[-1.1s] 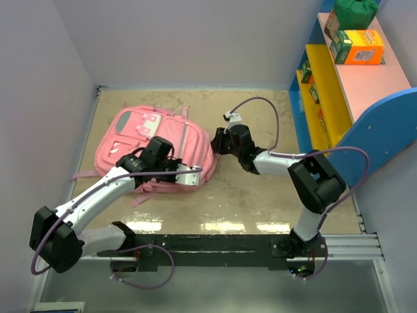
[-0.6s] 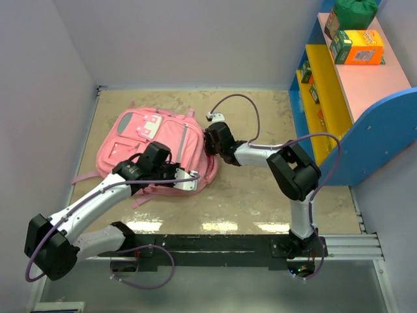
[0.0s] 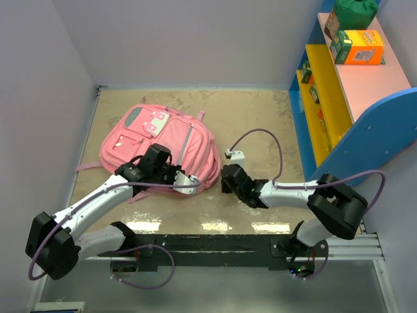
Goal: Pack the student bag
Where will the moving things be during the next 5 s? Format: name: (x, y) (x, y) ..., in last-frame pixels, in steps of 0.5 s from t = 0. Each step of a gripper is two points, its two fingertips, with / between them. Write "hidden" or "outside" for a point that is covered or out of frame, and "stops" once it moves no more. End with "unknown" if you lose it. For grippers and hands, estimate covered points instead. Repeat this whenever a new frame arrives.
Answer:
pink backpack: (160, 149) (158, 149) (157, 150) (170, 151) (182, 152) (177, 152) (175, 153) stops
robot's left gripper: (174, 172)/(174, 174) (169, 174)/(168, 175) (168, 175)/(168, 177) (178, 176)/(178, 177) (183, 171)/(183, 172) (180, 170)/(179, 172) (173, 166)/(172, 180) (185, 180)/(183, 193) (189, 193)/(186, 206) (189, 191)/(189, 193) (188, 190)/(188, 190)
robot's right gripper: (222, 180)/(222, 180) (213, 157)/(225, 157) (213, 163)/(216, 163) (228, 174)/(229, 174) (221, 187)/(236, 189) (212, 193)/(229, 191) (207, 198)/(221, 190) (204, 195)/(213, 188) (204, 195)/(212, 190) (202, 196)/(213, 190) (208, 194)/(208, 194)

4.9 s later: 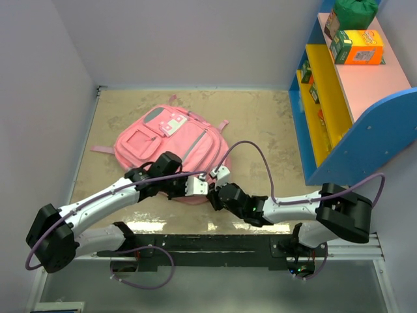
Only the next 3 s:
pink backpack: (173, 153) (171, 153) (171, 156) (170, 160) (174, 151) (188, 144) (188, 145)
robot's left gripper: (188, 190)/(188, 190) (187, 190)/(187, 190) (170, 197)/(170, 197) (153, 199)/(153, 199) (145, 204)/(145, 204) (171, 158)/(172, 183) (169, 136)/(180, 158)
robot's right gripper: (207, 194)/(208, 194) (212, 193)/(212, 193) (219, 188)/(219, 188) (226, 168)/(226, 168) (228, 139)/(228, 139) (238, 146)/(245, 146) (242, 139)/(264, 141)

